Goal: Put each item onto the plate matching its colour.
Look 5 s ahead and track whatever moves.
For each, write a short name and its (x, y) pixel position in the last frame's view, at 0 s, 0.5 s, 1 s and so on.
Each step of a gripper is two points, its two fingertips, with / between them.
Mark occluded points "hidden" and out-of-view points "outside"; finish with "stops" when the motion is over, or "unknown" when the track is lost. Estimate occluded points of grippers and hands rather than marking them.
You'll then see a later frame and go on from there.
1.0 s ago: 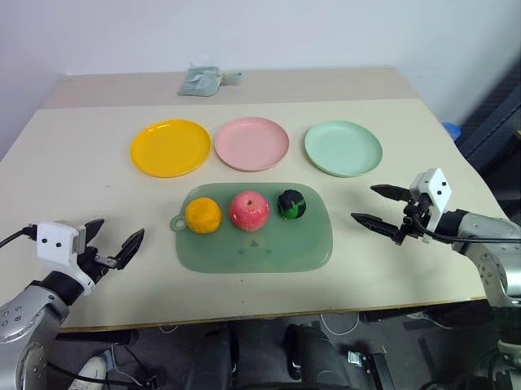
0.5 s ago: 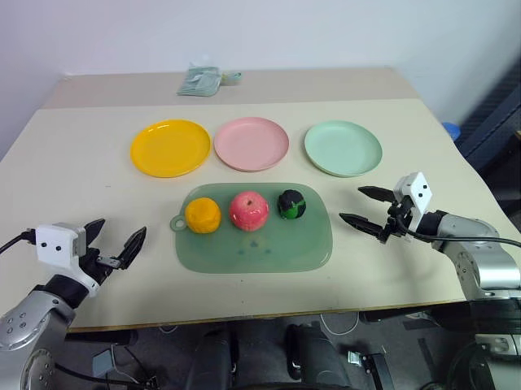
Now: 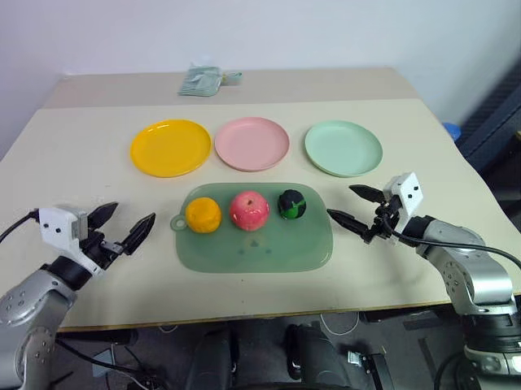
yellow-orange fruit: (203, 215) (203, 215) (204, 216) (176, 182) (161, 158) (165, 153) stops
pink apple: (249, 210) (249, 210) (249, 210) (252, 210) (253, 210) (253, 210) (253, 210) (248, 192) (241, 170) (242, 143) (251, 141)
left gripper: (118, 202)/(155, 213) (178, 197)/(203, 221) (199, 197)/(220, 220) (173, 171)/(197, 182) (148, 148)/(179, 150) (150, 138)/(179, 139) (179, 165)/(212, 176) (205, 164)/(234, 178) (212, 155)/(240, 165) (225, 139)/(252, 145) (235, 134)/(260, 138)
right gripper: (348, 186)/(326, 210) (312, 203)/(295, 240) (300, 211)/(282, 247) (299, 209)/(279, 245) (297, 205)/(277, 241) (296, 204)/(277, 239) (294, 205)/(274, 240) (294, 202)/(275, 237) stops

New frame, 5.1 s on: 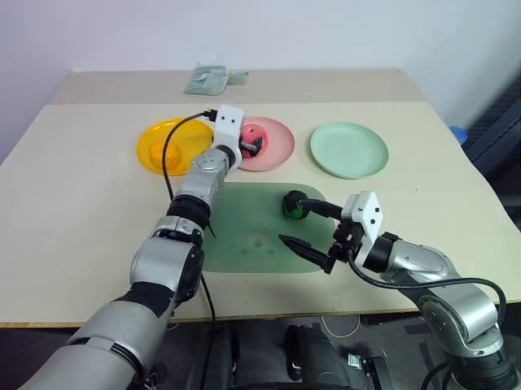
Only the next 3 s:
green and black ball: (296, 205) (291, 205) (292, 205) (299, 193) (327, 148) (341, 150) (355, 153)
left gripper: (237, 132)/(261, 136) (204, 163)/(232, 183) (217, 205)/(239, 236) (218, 209)/(240, 240) (210, 210)/(233, 238) (166, 210)/(196, 231) (122, 210)/(158, 223)
right gripper: (298, 202)/(278, 236) (313, 180)/(287, 206) (306, 185)/(282, 204) (308, 183)/(288, 195) (336, 144)/(317, 157) (349, 165)/(328, 184) (361, 187)/(340, 210)

